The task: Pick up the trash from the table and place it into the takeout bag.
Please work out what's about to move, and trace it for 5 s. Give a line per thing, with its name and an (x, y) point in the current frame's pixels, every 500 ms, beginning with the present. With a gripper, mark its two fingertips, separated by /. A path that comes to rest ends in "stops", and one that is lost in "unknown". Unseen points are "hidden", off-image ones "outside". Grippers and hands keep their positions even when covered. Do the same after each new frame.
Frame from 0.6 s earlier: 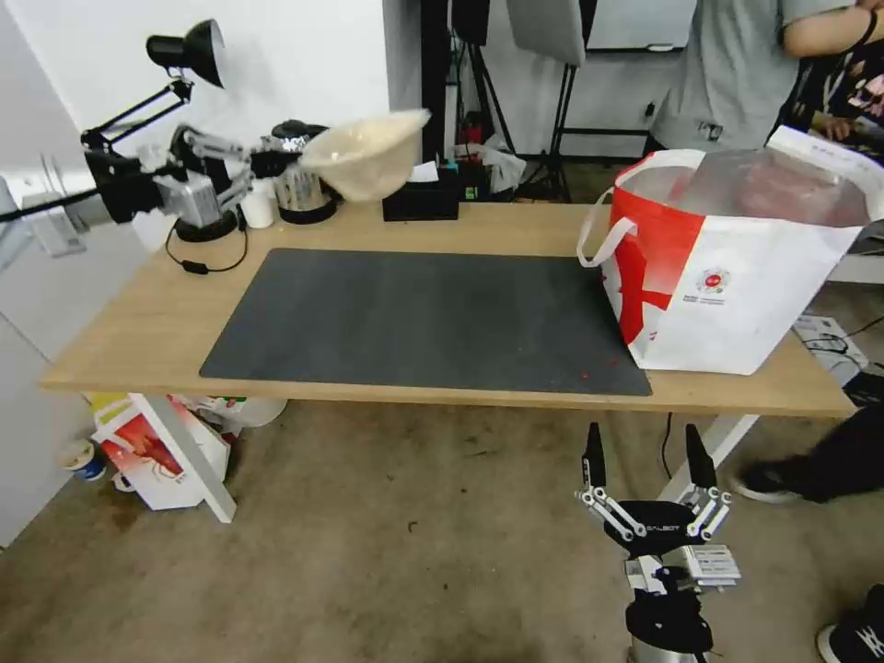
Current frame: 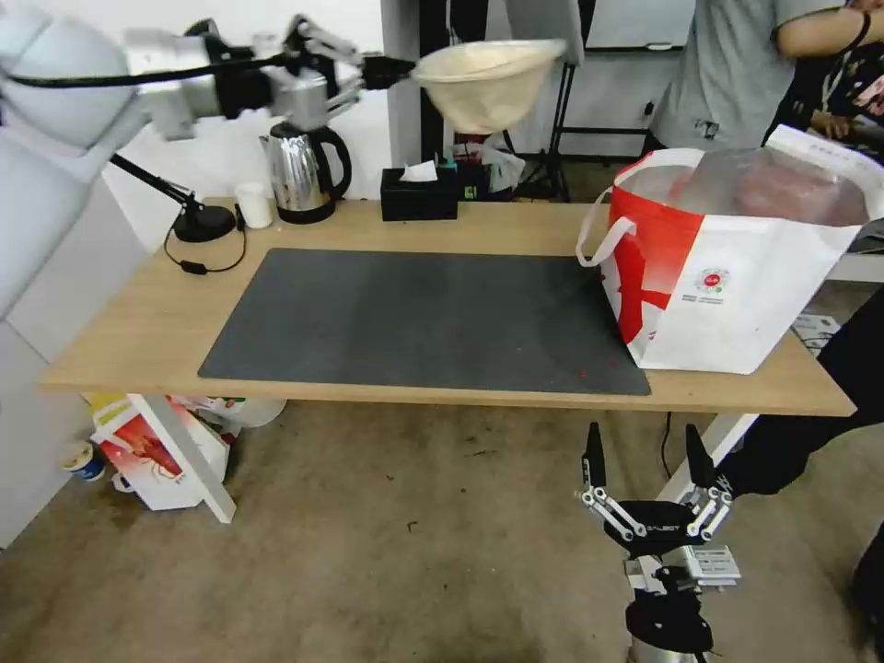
beige disposable bowl: (488, 84) (578, 83) (669, 82) (745, 89) (761, 112) (731, 127) (693, 169) (667, 203) hidden hidden hidden
left gripper: (418, 64)/(418, 69) (508, 58)/(507, 64) (597, 53)/(596, 58) (671, 58)/(669, 64) (693, 86)/(690, 91) (672, 106)/(669, 111) (684, 105)/(674, 127) (713, 97)/(685, 153) (704, 53)/(666, 142) (542, 23)/(555, 92) (376, 0)/(445, 58)

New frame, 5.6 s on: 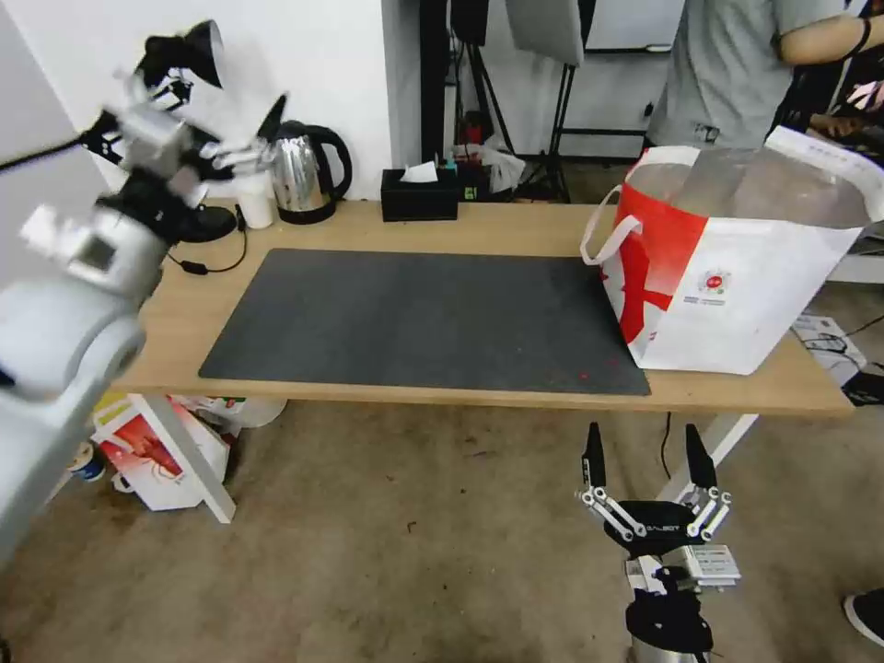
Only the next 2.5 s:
left gripper: (163, 44)/(286, 93) (91, 109)/(220, 149) (58, 193)/(195, 202) (103, 286)/(222, 284) (143, 343)/(252, 342) (174, 371)/(278, 378)

